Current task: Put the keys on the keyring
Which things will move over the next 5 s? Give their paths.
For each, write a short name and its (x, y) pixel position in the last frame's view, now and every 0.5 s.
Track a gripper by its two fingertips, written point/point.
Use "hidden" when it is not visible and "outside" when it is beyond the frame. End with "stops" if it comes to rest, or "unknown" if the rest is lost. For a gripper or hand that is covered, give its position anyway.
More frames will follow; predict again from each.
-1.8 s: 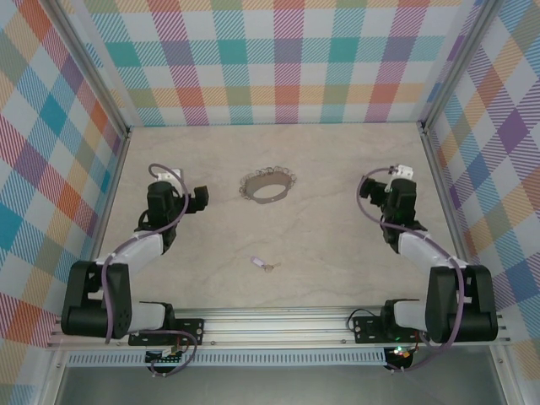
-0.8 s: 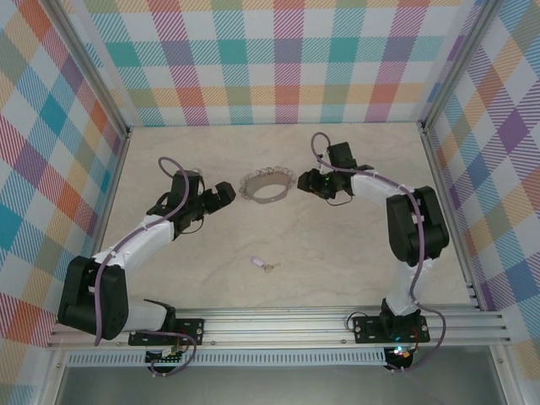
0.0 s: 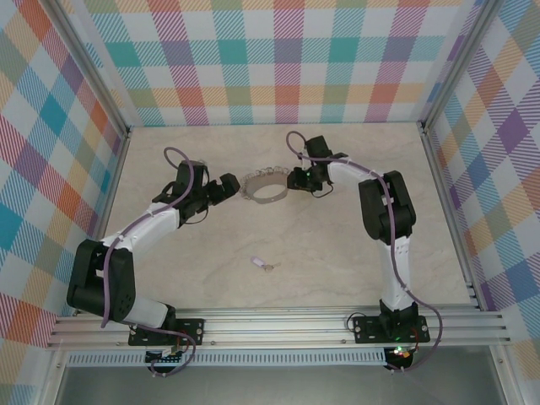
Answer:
metal key organizer loop with small rings: (267, 185) (267, 185) (267, 184) (265, 203) (263, 230) stops
robot's left gripper: (212, 198)/(235, 185) (212, 196)/(235, 184) (212, 196)/(235, 183) (210, 198)/(233, 185) (205, 208)/(228, 196) (206, 211)/(229, 199) stops
robot's right gripper: (289, 186)/(297, 187) (286, 184)/(292, 185) (289, 186)/(290, 186) (287, 208)/(288, 208) (293, 226)/(307, 228) (289, 236)/(297, 237) (285, 229)/(290, 230) (286, 228)/(291, 229) (287, 227)/(294, 228) (288, 228)/(297, 228) (291, 230)/(299, 229)

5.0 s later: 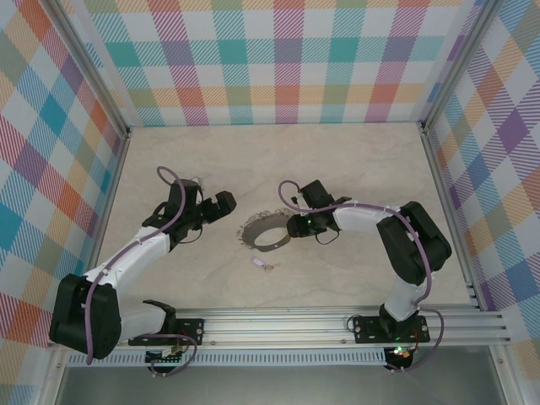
robot's left gripper: (208, 213)/(232, 202) (209, 214)/(232, 203) (209, 213)/(232, 202) (210, 214)/(233, 202) (220, 210)/(241, 201) (250, 211)/(267, 210) (248, 210)/(266, 209) (249, 208)/(267, 207) (249, 208)/(267, 207) (248, 209)/(267, 208) (263, 222)/(276, 223)
robot's right gripper: (291, 230)/(299, 229) (291, 227)/(296, 226) (289, 227)/(296, 225) (290, 226)/(291, 226) (289, 221)/(301, 221) (293, 226)/(304, 227) (290, 227)/(300, 228) (286, 226)/(294, 227) (286, 226)/(292, 226) (283, 229)/(288, 229) (305, 211)/(319, 215)

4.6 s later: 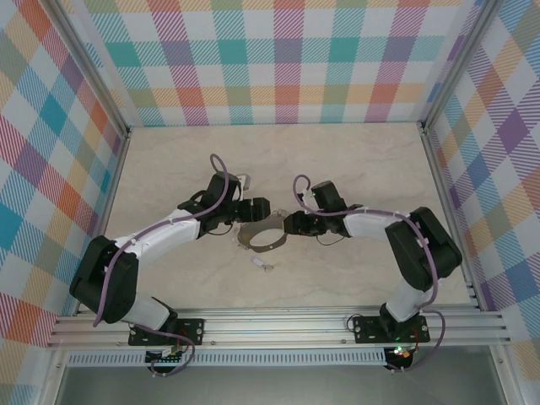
metal key organizer loop with small rings: (263, 231) (265, 231) (265, 231) (265, 231) (265, 233) (272, 224) (281, 201) (285, 189) (288, 185) (290, 190) (290, 185)
robot's left gripper: (248, 210)/(267, 208) (268, 225)/(280, 227) (279, 229)/(288, 232) (283, 228)/(289, 230) (288, 227)/(288, 227) (285, 214)/(285, 214) (281, 179)/(281, 179) (285, 170)/(285, 170) (289, 168)/(289, 168) stops
robot's right gripper: (284, 228)/(291, 228) (309, 213)/(324, 217) (313, 223)/(329, 229) (313, 223)/(329, 230) (312, 224)/(328, 230) (314, 220)/(331, 227) (315, 180)/(326, 186) (314, 163)/(321, 165) (303, 169)/(306, 169) (299, 168)/(301, 167) (295, 171)/(296, 170)

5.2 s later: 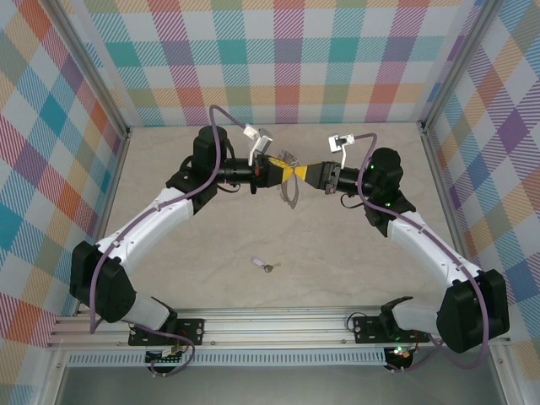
metal key organizer loop with small rings: (289, 180) (290, 180) (292, 181) (296, 184) (298, 185) (301, 187) (304, 188) (305, 186) (302, 179) (300, 175) (300, 175)
robot's left gripper: (292, 171)/(292, 172) (292, 171)/(292, 171) (289, 163)/(292, 168) (275, 154)/(285, 160) (266, 152)/(280, 156) (257, 149)/(271, 150) (268, 153)/(274, 153) (274, 154)/(278, 154) (286, 157)/(289, 156) (292, 157)/(295, 157) (294, 155)/(296, 155)
robot's right gripper: (296, 170)/(296, 170) (295, 169)/(295, 169) (295, 168)/(295, 168) (299, 168)/(300, 168) (303, 171)/(303, 171) (304, 171)/(304, 171) (311, 169)/(311, 169) (311, 163)/(312, 163) (305, 155)/(305, 155) stops

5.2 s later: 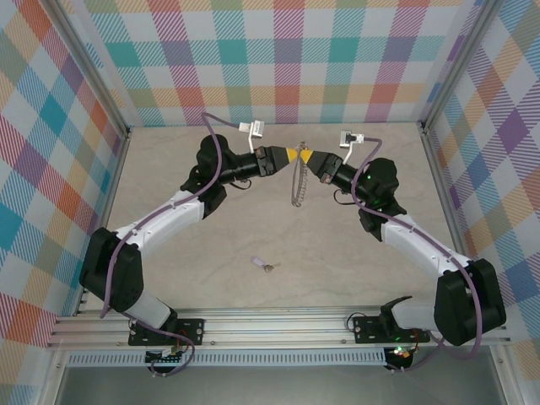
metal key organizer loop with small rings: (300, 175) (301, 175) (299, 177) (297, 179) (301, 188) (299, 187) (302, 187) (302, 190) (299, 182) (302, 168) (306, 161)
robot's left gripper: (295, 154)/(297, 154) (297, 155)/(298, 154) (298, 155)/(298, 155) (299, 157)/(299, 157) (300, 166)/(300, 166) (300, 166)/(300, 166) (298, 162)/(298, 162) (298, 164)/(298, 164) (284, 150)/(291, 158) (277, 133)/(282, 136) (296, 133)/(299, 136)
robot's right gripper: (302, 152)/(302, 153) (302, 152)/(302, 153) (312, 148)/(315, 150) (323, 139)/(326, 139) (313, 150)/(314, 149) (309, 154)/(310, 153) (305, 159)/(306, 158) (304, 160)/(304, 160) (304, 154)/(304, 154) (312, 137)/(312, 137) (315, 129)/(315, 129)

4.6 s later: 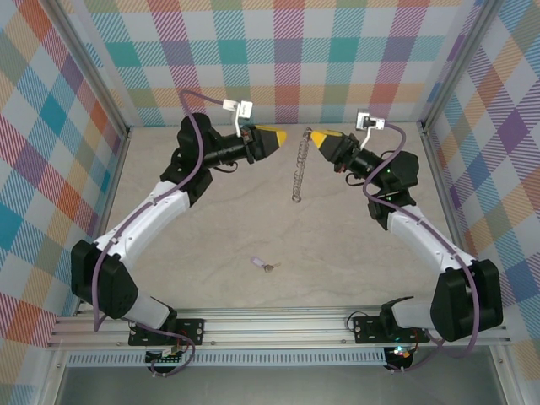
metal key organizer loop with small rings: (301, 165) (307, 160) (301, 162) (298, 164) (302, 162) (303, 167) (304, 179) (303, 190) stops
robot's left gripper: (282, 132)/(286, 135) (297, 132)/(300, 136) (300, 134)/(303, 137) (302, 133)/(304, 135) (304, 133)/(304, 134) (304, 139)/(305, 139) (303, 151)/(303, 151) (302, 163)/(302, 163) stops
robot's right gripper: (313, 134)/(313, 133) (314, 128)/(314, 128) (312, 128)/(312, 128) (310, 130)/(310, 129) (310, 129)/(310, 129) (322, 134)/(324, 134) (325, 150)/(328, 148) (314, 155)/(316, 152) (308, 159)/(309, 158) (306, 163)/(307, 160) (311, 161)/(313, 158)

